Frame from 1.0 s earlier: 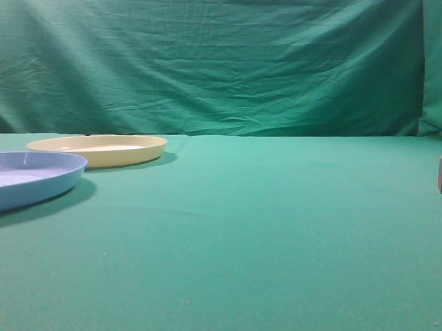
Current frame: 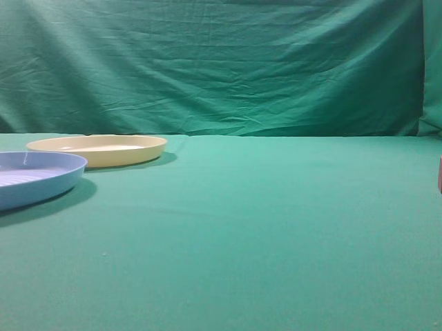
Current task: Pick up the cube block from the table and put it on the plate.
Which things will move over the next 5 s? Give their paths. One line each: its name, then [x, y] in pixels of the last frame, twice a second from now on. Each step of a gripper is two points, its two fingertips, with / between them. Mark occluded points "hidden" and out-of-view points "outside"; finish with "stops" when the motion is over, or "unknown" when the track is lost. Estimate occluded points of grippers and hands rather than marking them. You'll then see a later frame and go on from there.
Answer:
reddish-brown cube block: [441, 174] [441, 174] [441, 174] [441, 174] [426, 162] [377, 122] [329, 82] [243, 66] [115, 110] [100, 143] [100, 143]
black robot gripper: outside outside outside outside outside outside outside [219, 70]/[256, 68] [90, 109]/[131, 106] [72, 132]/[130, 123] outside

